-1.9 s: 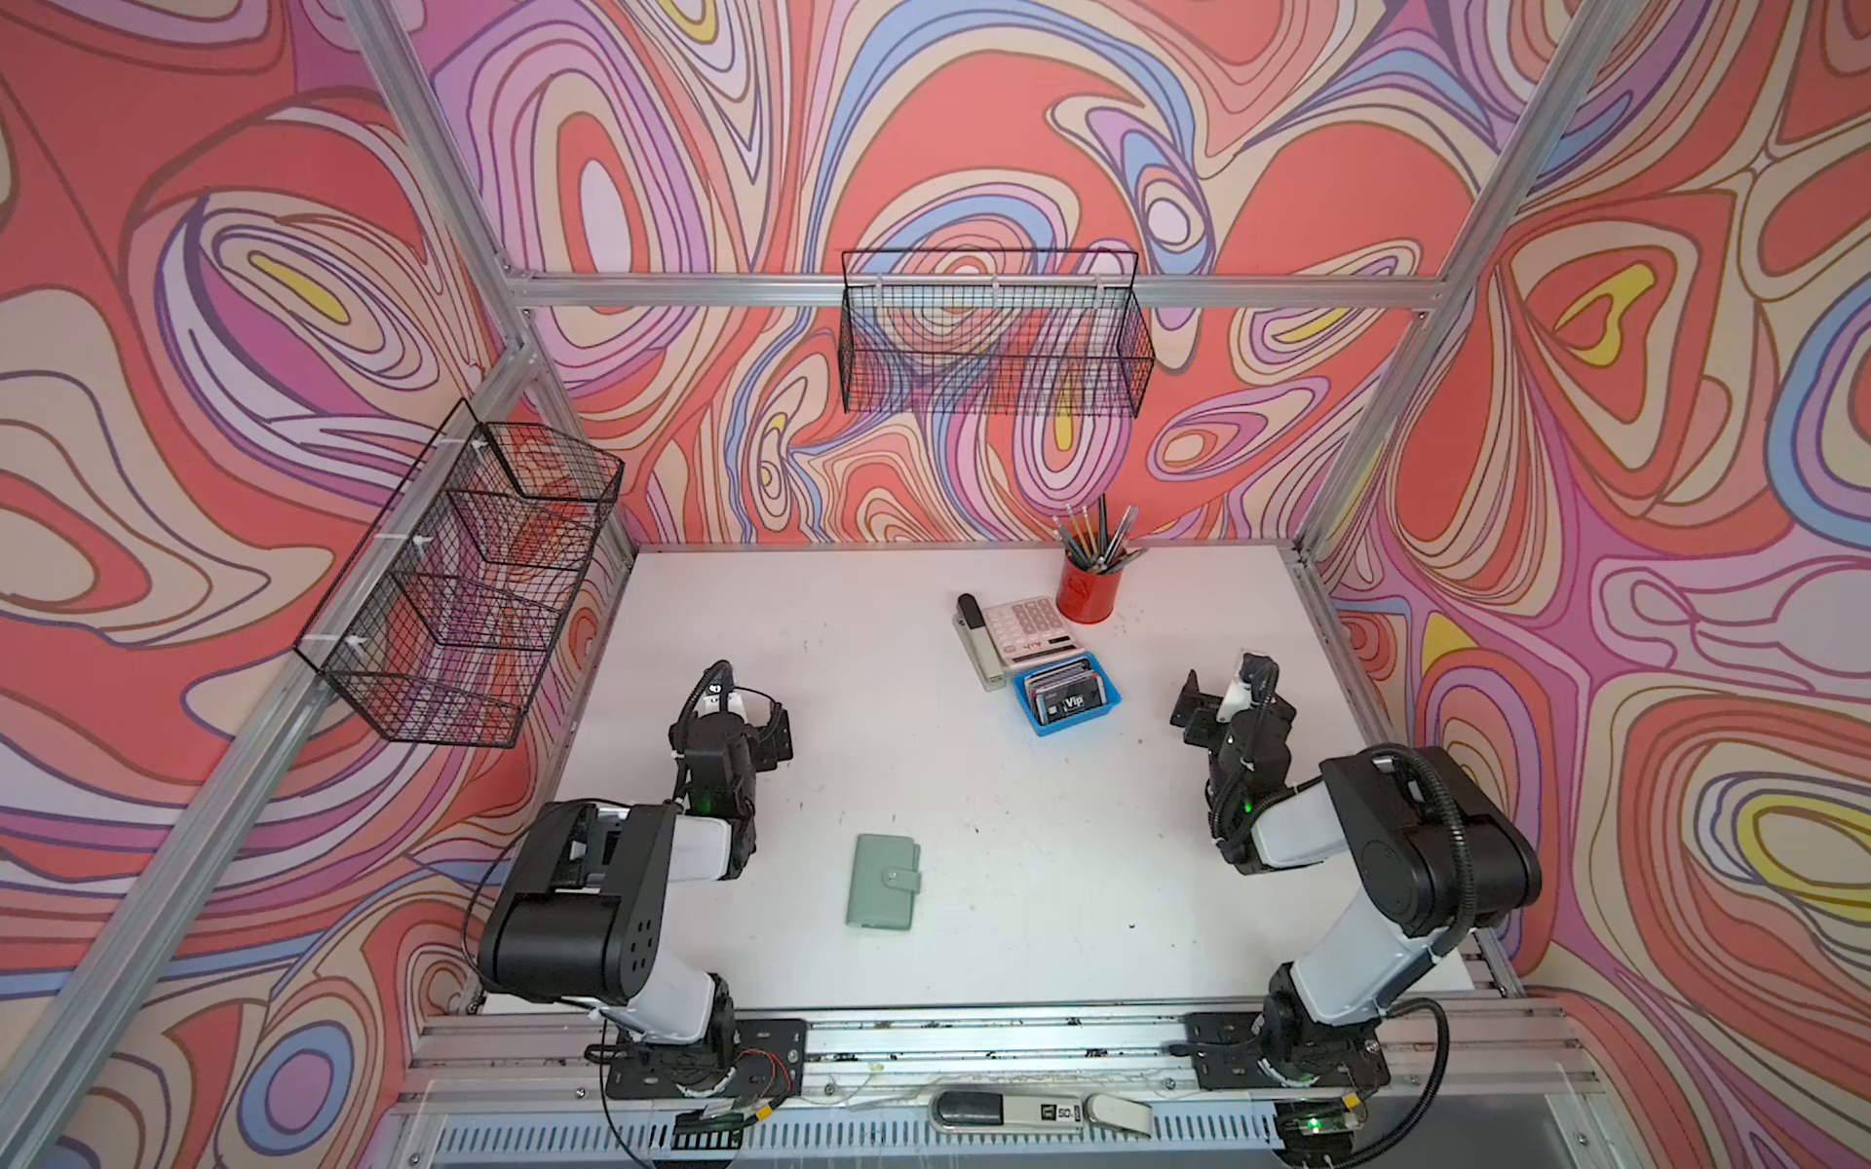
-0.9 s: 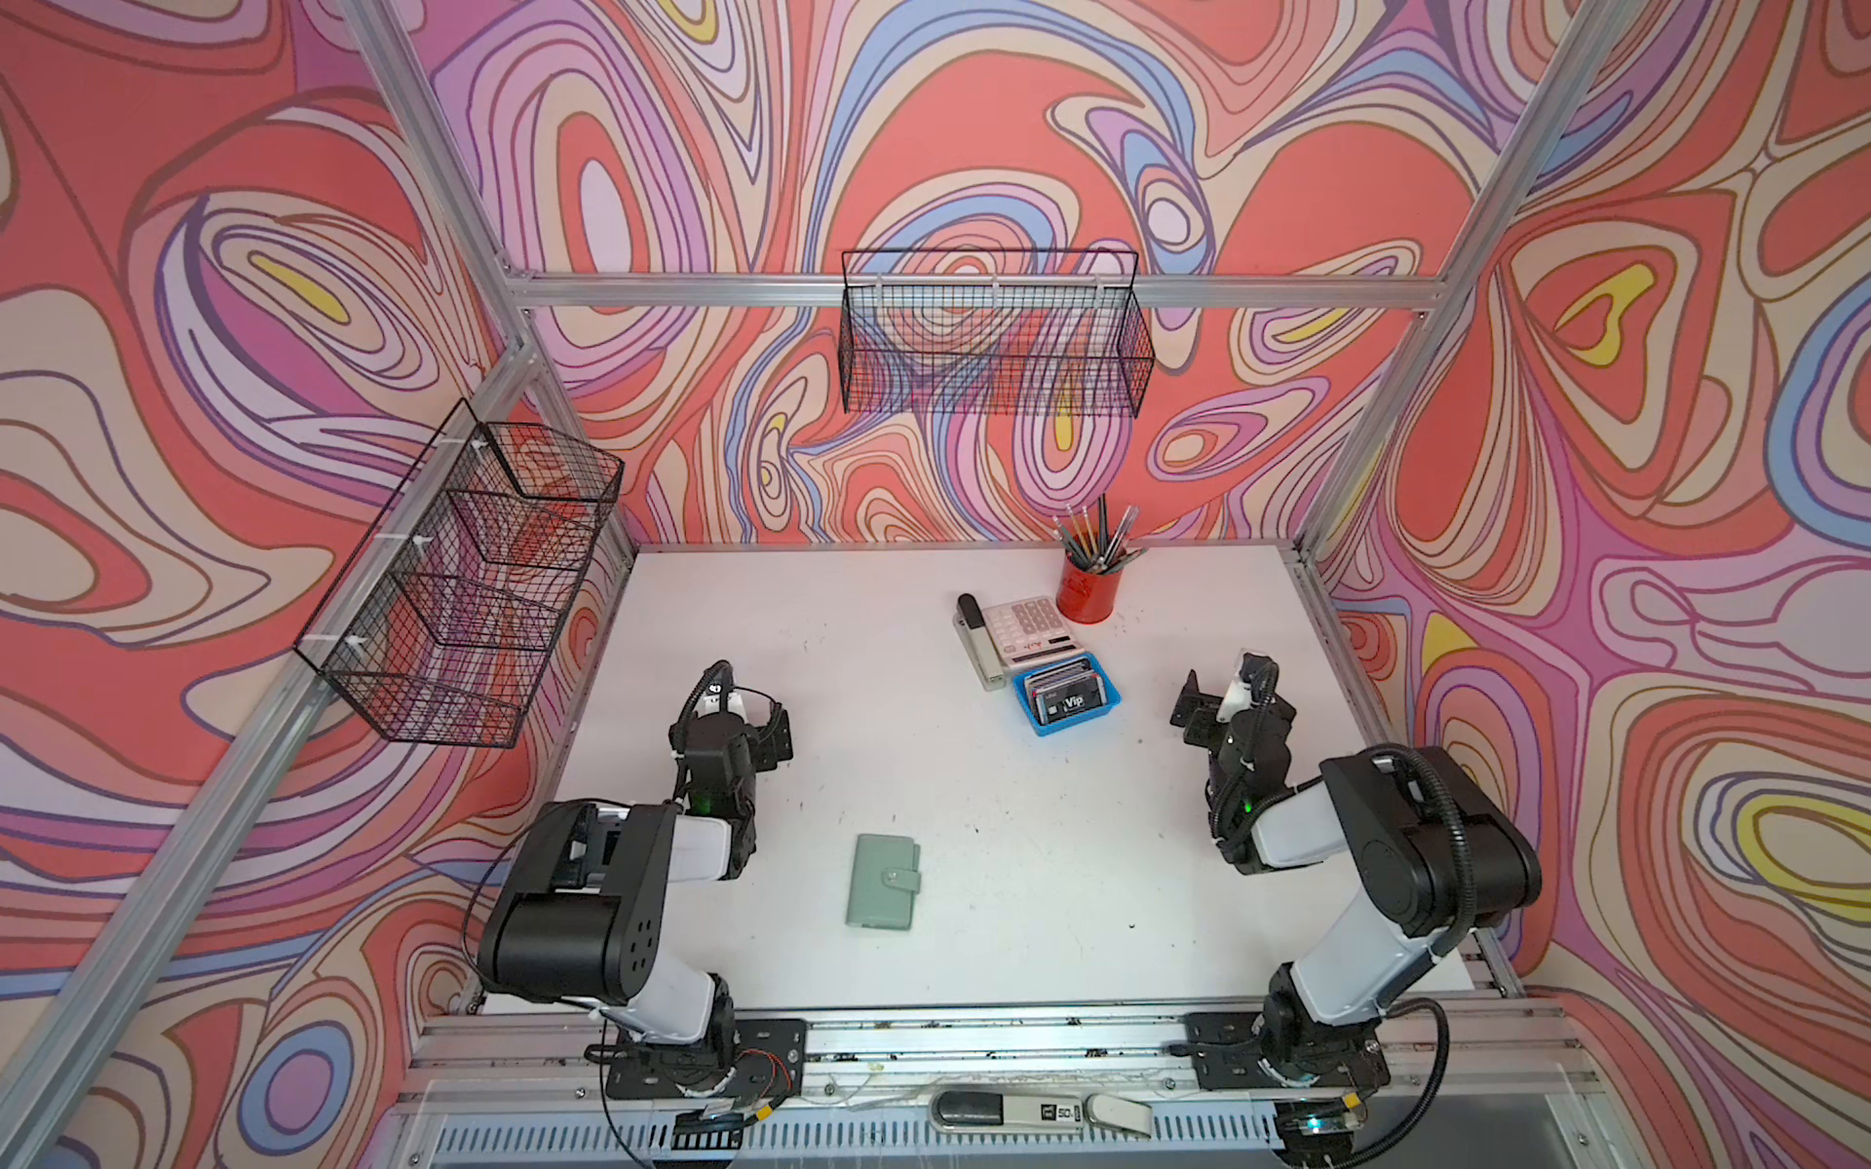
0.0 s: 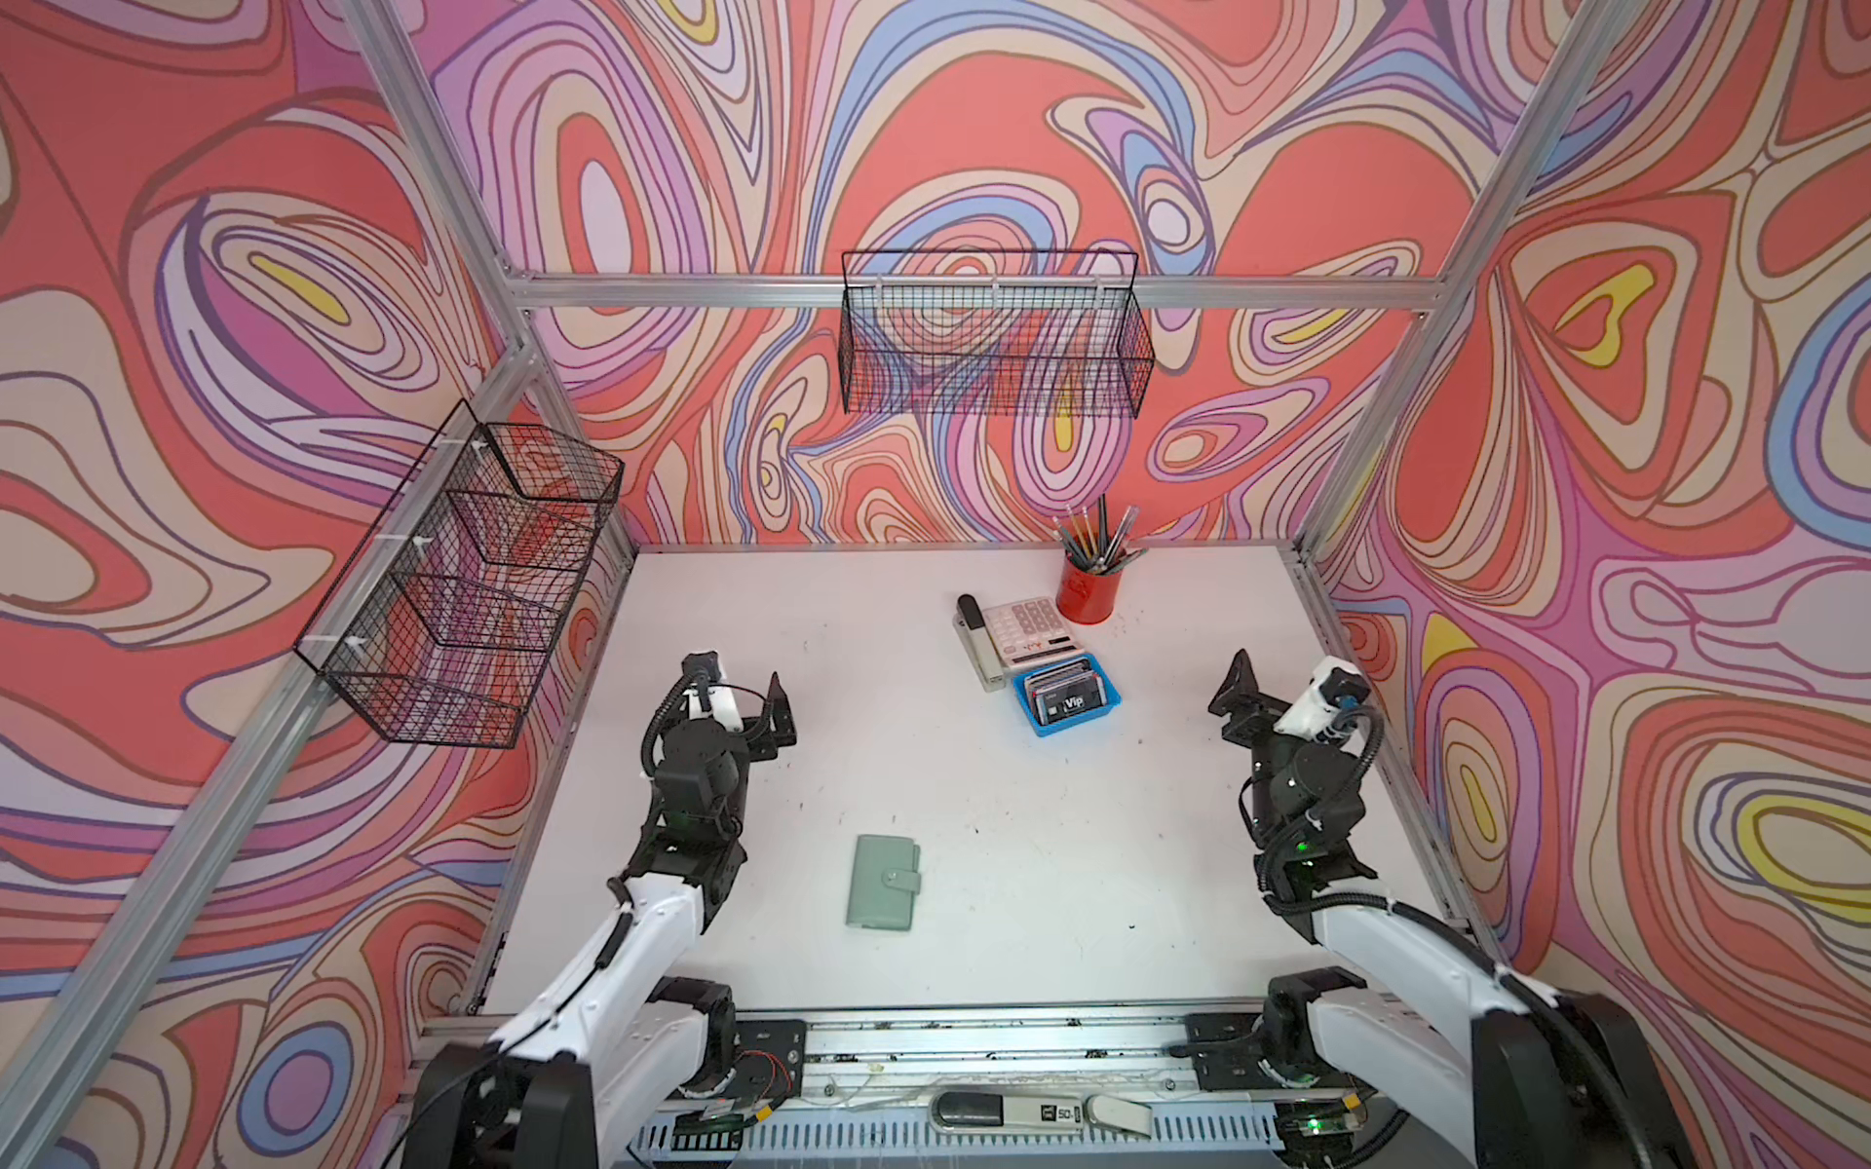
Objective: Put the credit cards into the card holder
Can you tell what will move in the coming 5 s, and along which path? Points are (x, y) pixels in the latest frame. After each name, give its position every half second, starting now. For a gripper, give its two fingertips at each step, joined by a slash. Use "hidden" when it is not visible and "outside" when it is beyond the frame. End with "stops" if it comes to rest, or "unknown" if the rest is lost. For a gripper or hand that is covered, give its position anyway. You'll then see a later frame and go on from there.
green card holder: (883, 883) (883, 883) (883, 883) (883, 883) (883, 883) (892, 880) (897, 877) (902, 874) (903, 874) (906, 869) (935, 813)
robot's left gripper: (698, 684)/(776, 675) (725, 727)/(788, 703) (764, 782)/(820, 749) (803, 851)/(836, 831) (819, 897)/(840, 883) (862, 909)/(877, 903) (884, 906)/(900, 903) (857, 887)/(882, 880) (848, 889)/(867, 880) (876, 874)/(887, 869) (884, 868)/(894, 863)
robot's right gripper: (1239, 651)/(1308, 677) (1220, 676)/(1266, 708) (1010, 777)/(1059, 778) (893, 854)/(940, 845) (888, 862)/(927, 858) (916, 870)/(952, 868) (947, 869)/(981, 871) (923, 872)/(957, 872) (913, 872)/(946, 871) (905, 871)/(932, 870) (910, 872)/(913, 872)

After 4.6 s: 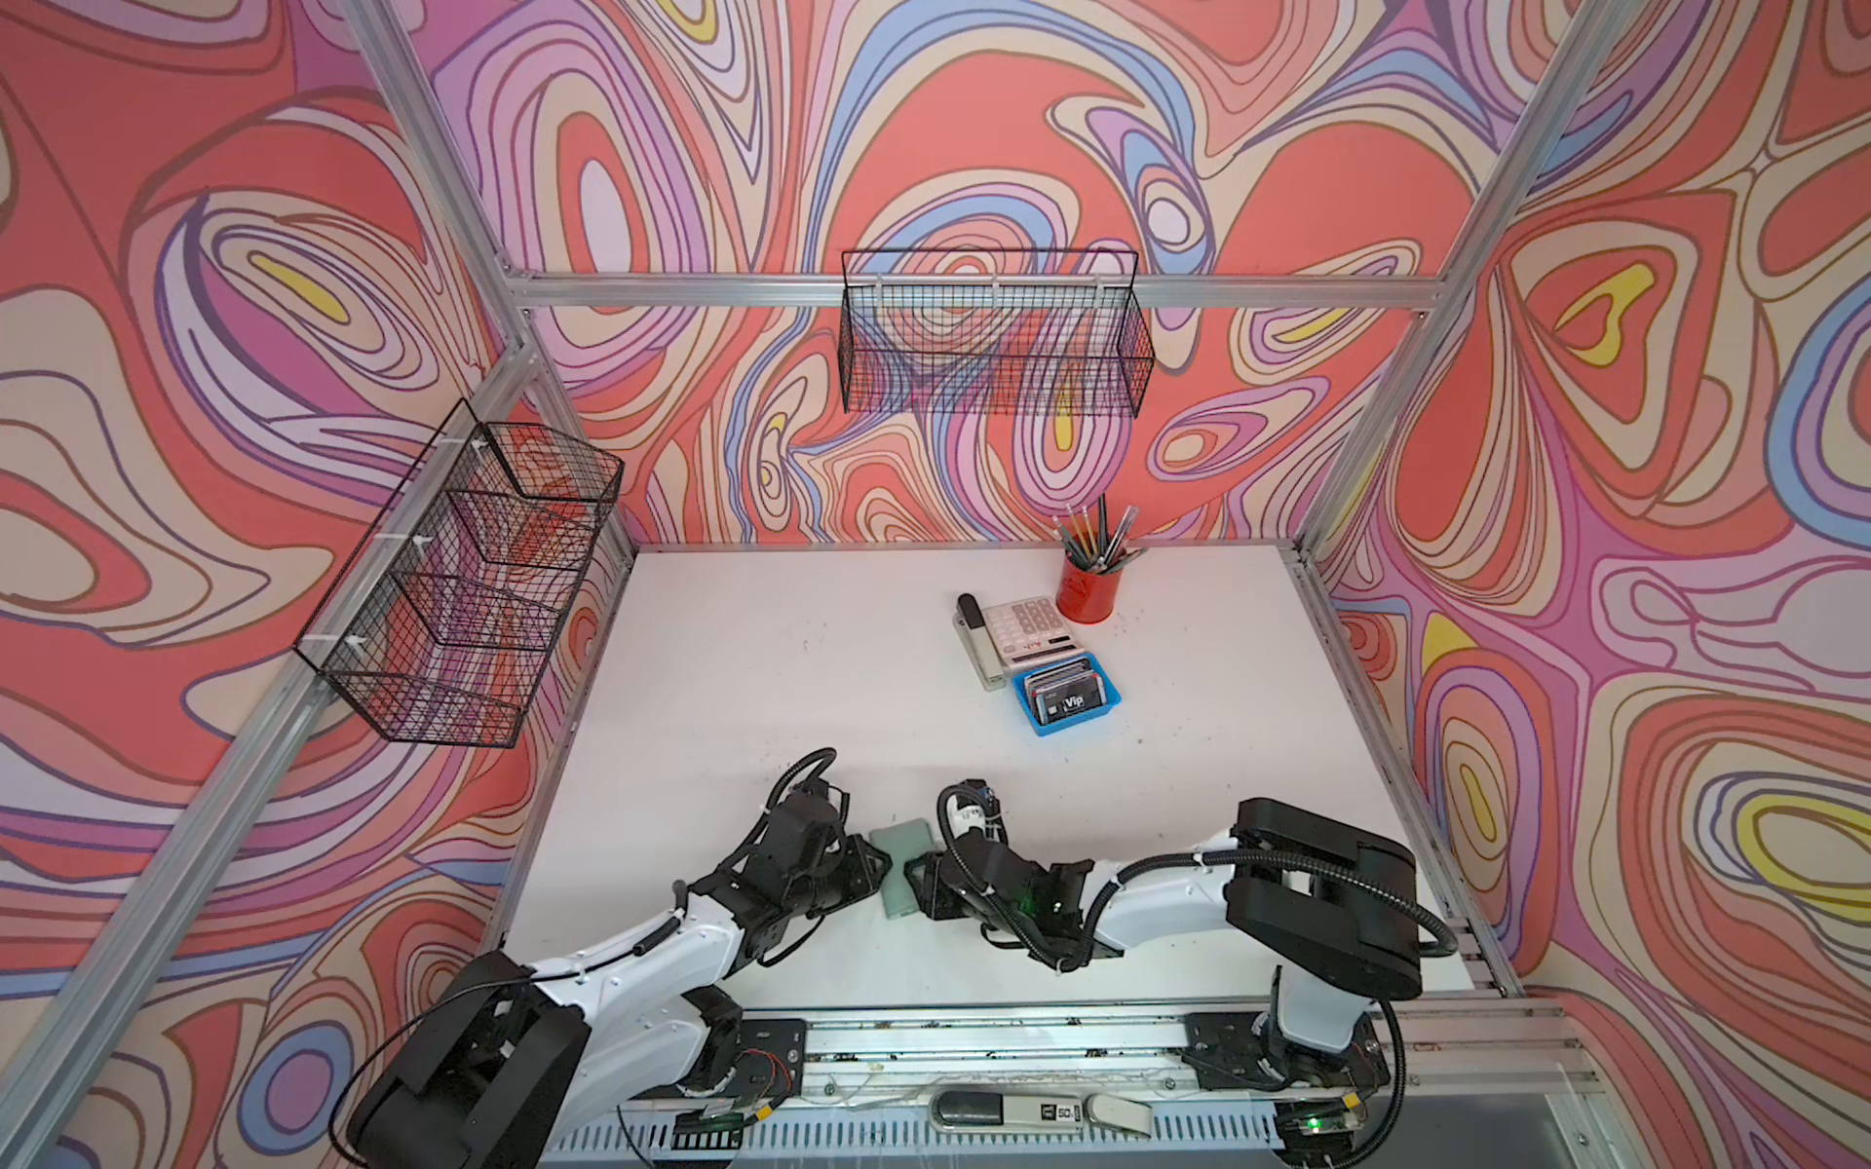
green card holder: (906, 868) (942, 800) (977, 731) (1003, 678) (983, 731) (972, 738) (966, 758) (958, 764) (956, 763) (954, 753) (944, 748)
robot's left gripper: (881, 869)/(890, 864) (881, 871)/(891, 867) (849, 741)/(877, 735) (872, 740)/(900, 742) (898, 729)/(922, 740) (911, 735)/(930, 745) (928, 741)/(942, 751) stops
robot's right gripper: (906, 870)/(931, 869) (910, 871)/(913, 871) (962, 760)/(965, 760) (995, 686)/(998, 686) (976, 736)/(978, 736) (969, 745)/(970, 744) (955, 775)/(957, 773) (949, 779)/(950, 778) (951, 775)/(952, 774) (950, 766)/(950, 765) (936, 756)/(946, 751)

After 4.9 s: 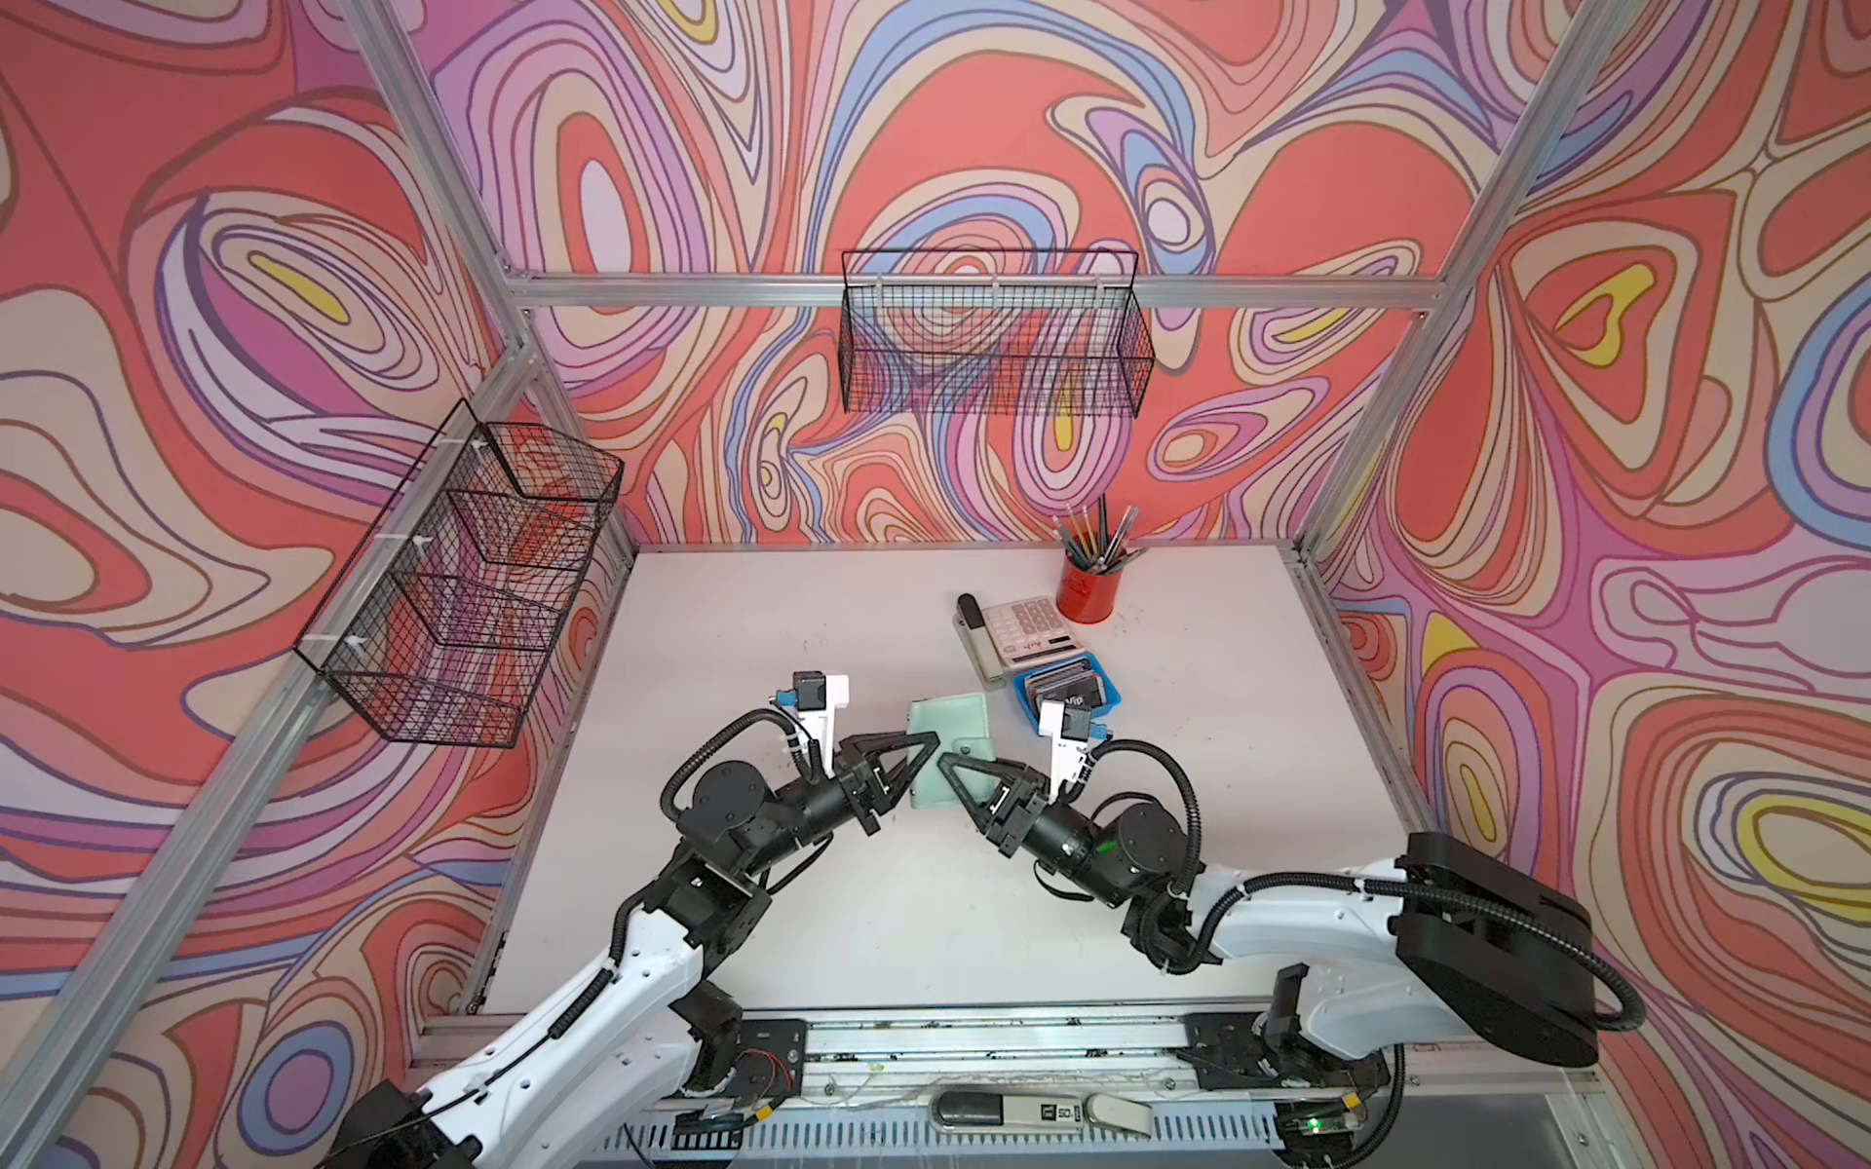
green card holder: (950, 748) (921, 748) (915, 754) (907, 756) (901, 757) (901, 757) (903, 758) stops
robot's left gripper: (935, 738)/(936, 739) (908, 737)/(909, 737) (901, 745)/(903, 746) (893, 746)/(895, 746) (892, 747)/(895, 747) (893, 746)/(895, 746) (894, 747)/(896, 747) (895, 747)/(897, 747) stops
robot's right gripper: (941, 760)/(945, 756) (976, 722)/(999, 724) (909, 734)/(928, 732) (907, 747)/(925, 745) (916, 754)/(916, 754) (917, 753)/(917, 753) (920, 755)/(920, 755) (924, 757)/(924, 757) (929, 758)/(929, 758) (962, 762)/(962, 762) (992, 746)/(999, 747)

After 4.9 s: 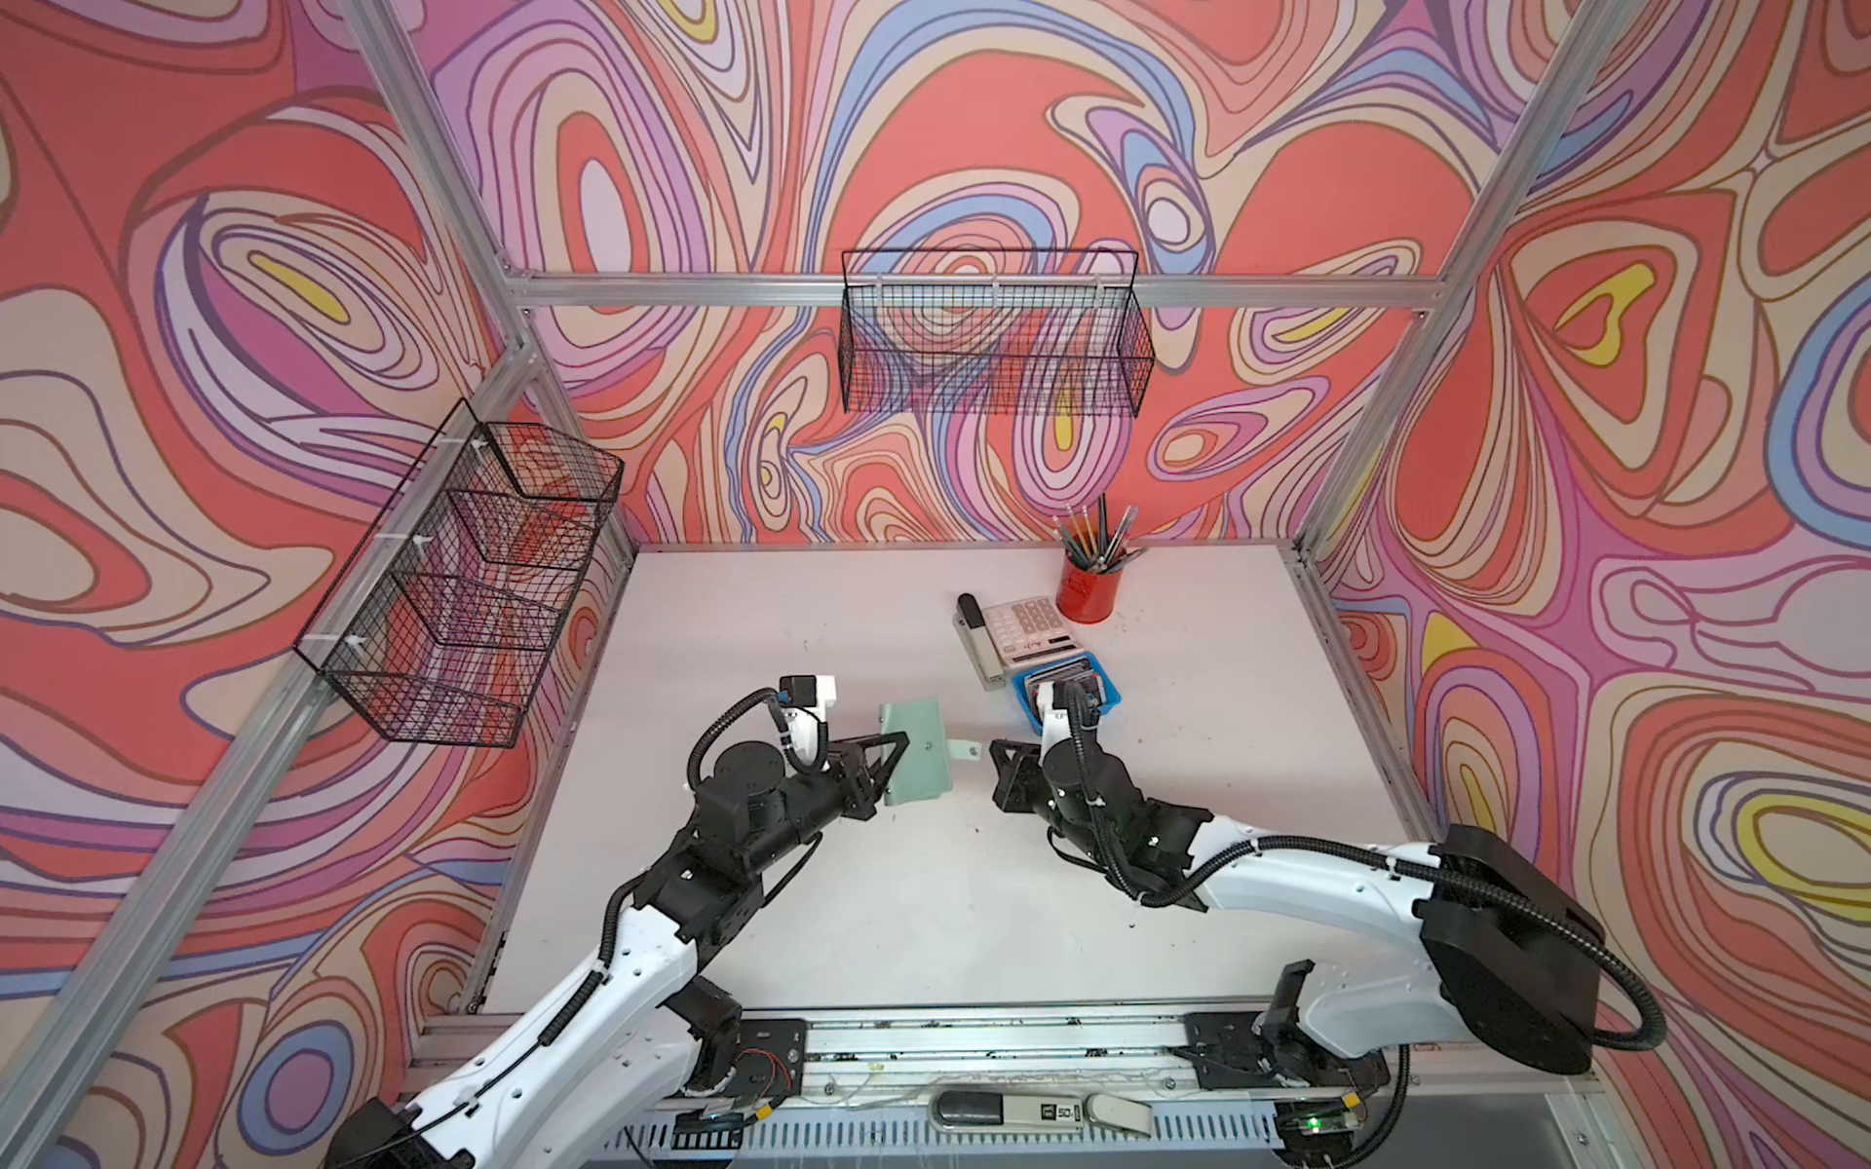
green card holder: (915, 751) (918, 749) (920, 746) (921, 744) (921, 743) (927, 742) (936, 739) (940, 740) (964, 751) (987, 763) (993, 775)
robot's left gripper: (903, 738)/(905, 738) (904, 732)/(905, 732) (904, 733)/(905, 733) (904, 733)/(906, 733) (903, 732)/(905, 732) (911, 732)/(912, 732) (918, 729)/(919, 730) (922, 728)/(923, 728) (893, 718)/(925, 722) (901, 788)/(941, 792) (930, 791)/(978, 801)
robot's right gripper: (992, 746)/(992, 746) (991, 763)/(1005, 763) (960, 765)/(968, 764) (956, 764)/(962, 762) (953, 761)/(961, 759) (934, 767)/(943, 762) (930, 765)/(935, 758) (931, 760)/(931, 760) (946, 756)/(946, 756) (990, 774)/(990, 774) (988, 805)/(988, 805)

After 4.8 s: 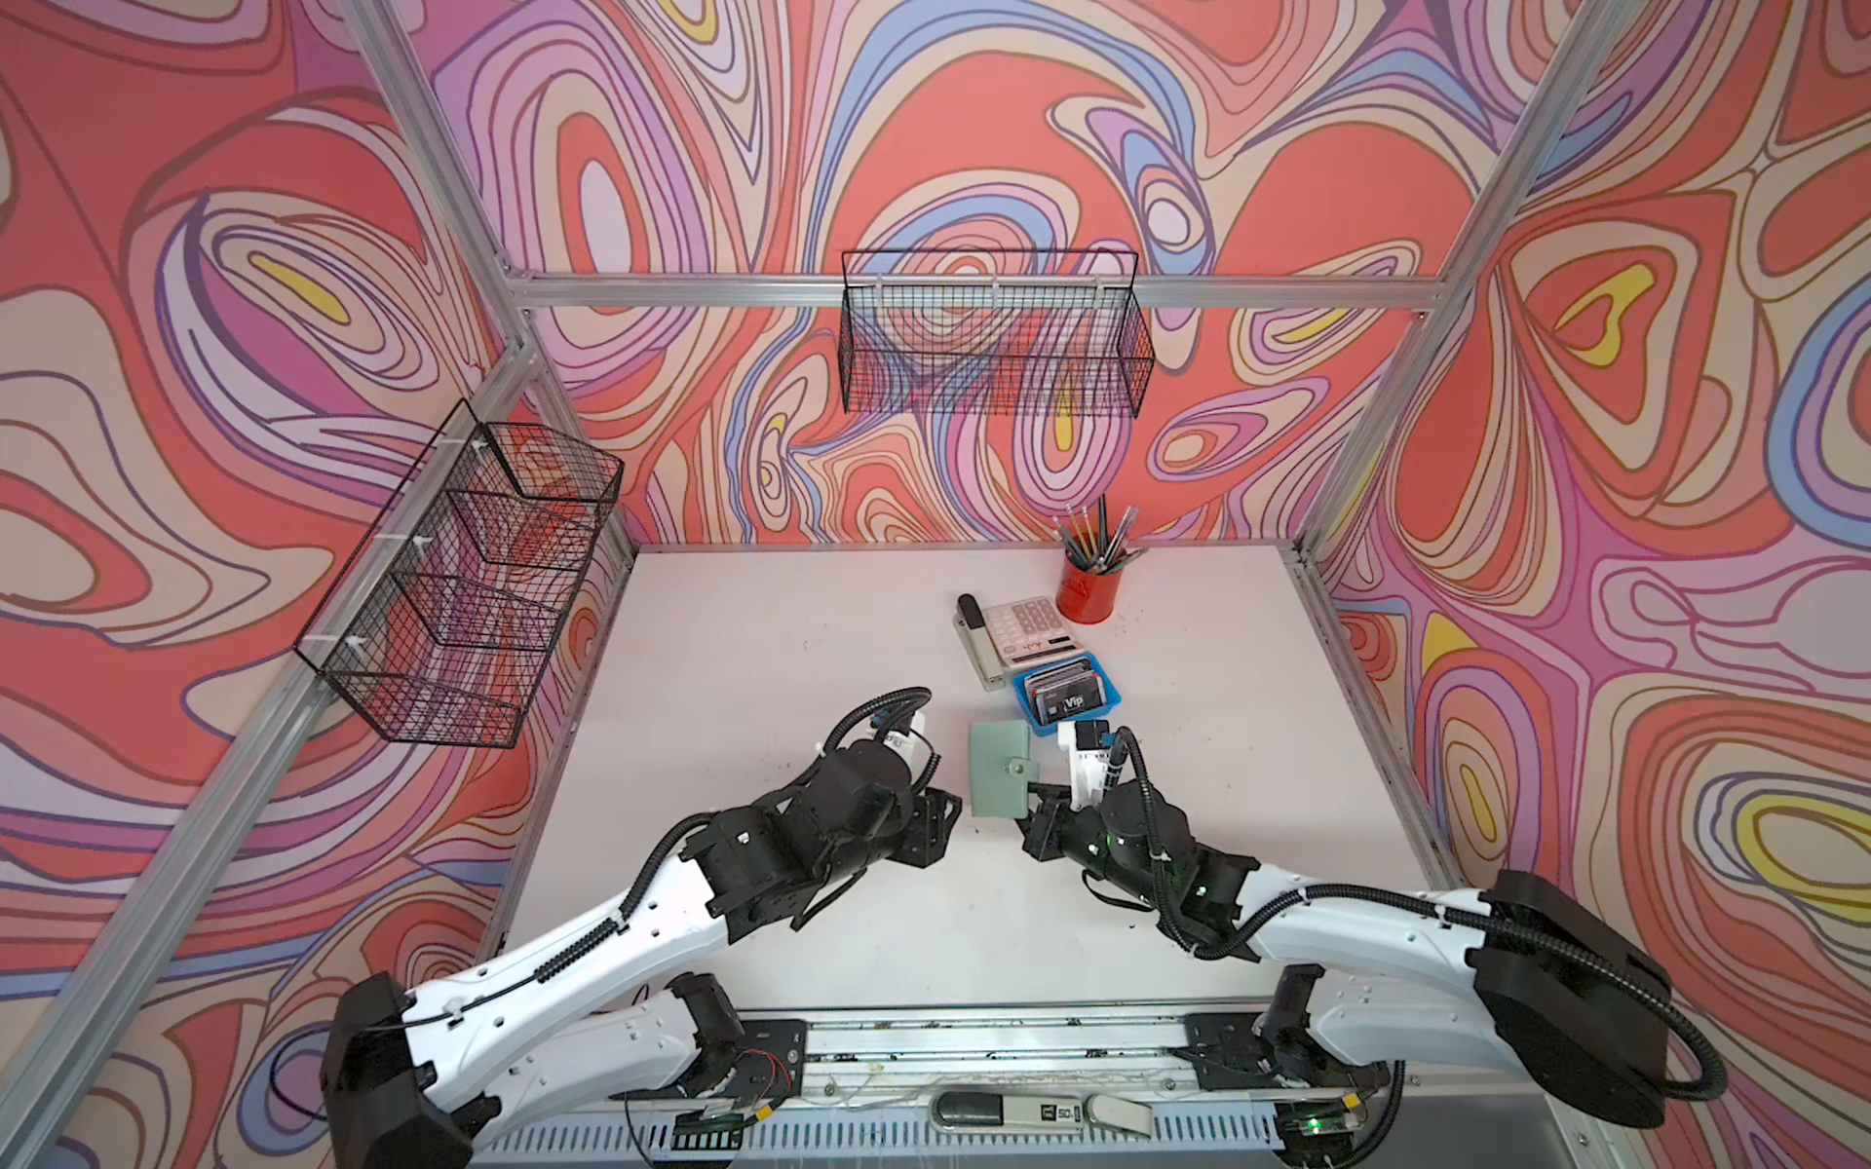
green card holder: (1000, 769) (986, 783) (972, 795) (961, 801) (957, 798) (947, 796) (937, 811) (937, 830) stops
robot's left gripper: (922, 796)/(961, 804) (937, 790)/(985, 800) (930, 773)/(985, 783) (938, 762)/(982, 769) (928, 766)/(959, 769) (896, 784)/(925, 786) (887, 813)/(902, 812) (889, 831)/(903, 830) stops
robot's right gripper: (1000, 788)/(1000, 788) (970, 813)/(970, 813) (962, 820)/(962, 820) (957, 819)/(957, 819) (968, 816)/(968, 816) (970, 810)/(970, 810) (965, 831)/(965, 831) (964, 848)/(964, 848) stops

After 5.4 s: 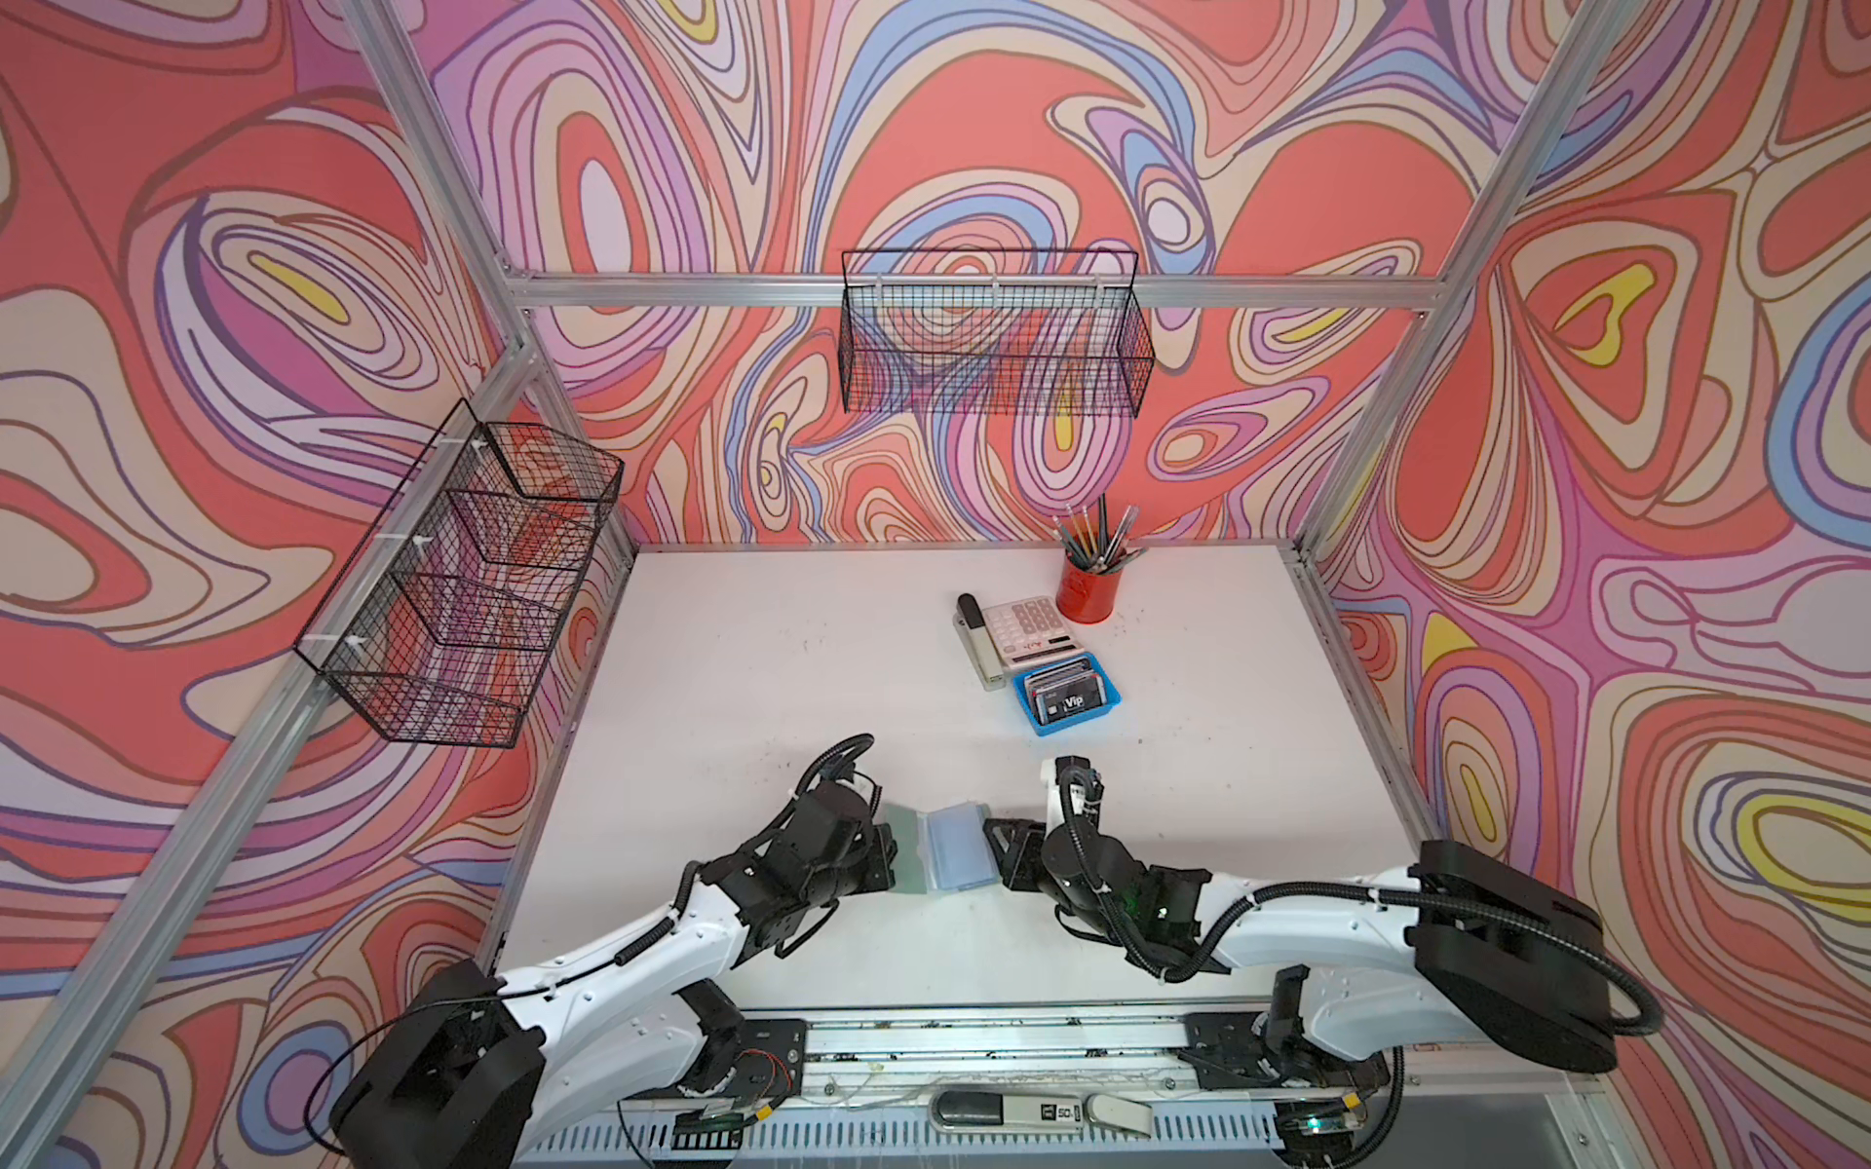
robot's right gripper: (986, 823)/(999, 825) (944, 841)/(959, 839) (992, 816)/(1004, 817) (1009, 828)/(1015, 829) (989, 805)/(1000, 806) (972, 843)/(985, 843) stops

